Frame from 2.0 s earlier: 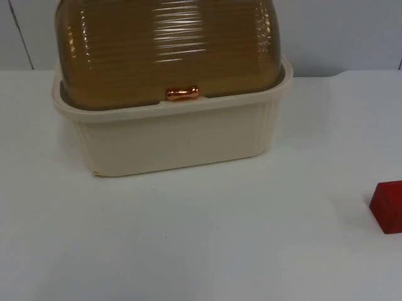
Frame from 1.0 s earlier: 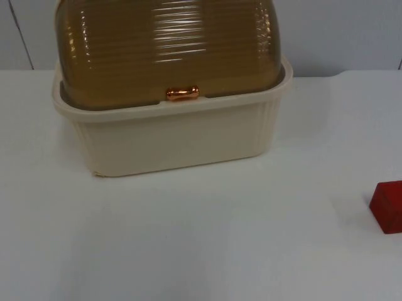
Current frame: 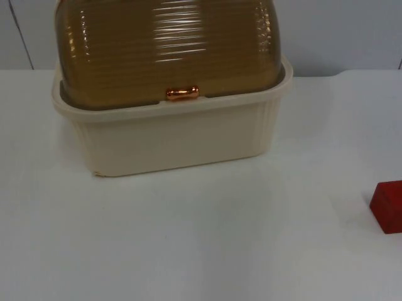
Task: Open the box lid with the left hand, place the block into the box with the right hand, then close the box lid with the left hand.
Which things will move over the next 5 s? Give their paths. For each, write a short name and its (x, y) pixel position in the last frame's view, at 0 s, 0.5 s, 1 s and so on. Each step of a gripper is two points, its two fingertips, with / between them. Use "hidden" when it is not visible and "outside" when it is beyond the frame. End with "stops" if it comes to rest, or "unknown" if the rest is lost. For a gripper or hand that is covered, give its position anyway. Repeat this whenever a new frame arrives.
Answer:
translucent brown box lid: (168, 49) (168, 49) (168, 49) (168, 49) (167, 47) (169, 48) (169, 48) (169, 48) (169, 48) (169, 48) (168, 40)
left gripper: outside (92, 60)/(120, 48) (169, 122)/(217, 112) (188, 161)/(228, 153) (176, 146)/(215, 139) (171, 113)/(193, 108) (184, 114)/(207, 109) (181, 110)/(203, 105) (177, 107)/(198, 103) (178, 107)/(200, 103) (168, 93)/(188, 90)

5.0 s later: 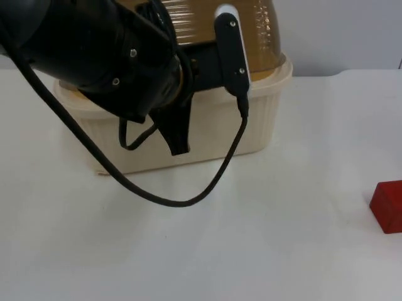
translucent brown box lid: (168, 40) (167, 22) (166, 18) (164, 13) stops
left gripper: (168, 93)/(188, 90) (165, 59)/(185, 56) outside outside outside outside outside outside outside outside outside

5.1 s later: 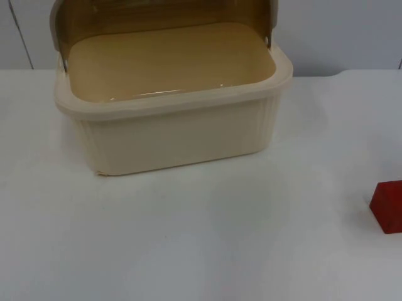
right gripper: outside (368, 166)/(401, 156) (370, 179)/(401, 169) (376, 188)/(401, 179) (376, 211)/(401, 201) (385, 211)/(401, 202) outside outside outside outside outside

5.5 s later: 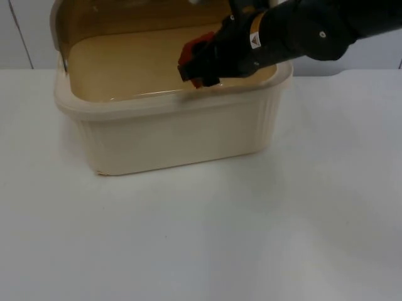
red block: (200, 59) (192, 86) (188, 97) stops
right gripper: (197, 75)/(196, 48) (208, 57)/(199, 44) outside outside outside outside outside outside outside outside outside

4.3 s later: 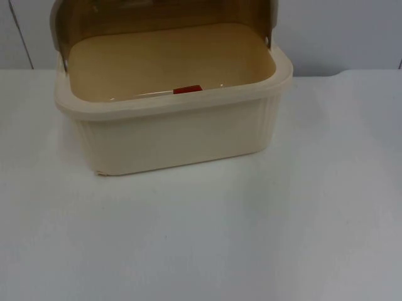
left gripper: outside outside outside outside outside outside outside outside outside (161, 0)/(172, 0) (159, 19)/(172, 15)

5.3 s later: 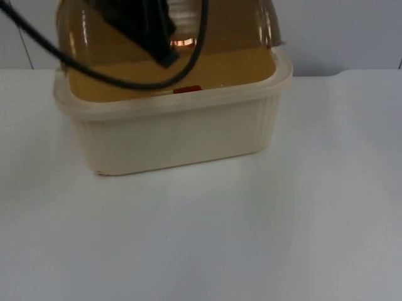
translucent brown box lid: (167, 26) (170, 48) stops
left gripper: (158, 34)/(172, 28) (150, 14)/(163, 8) outside outside outside outside outside outside outside outside outside

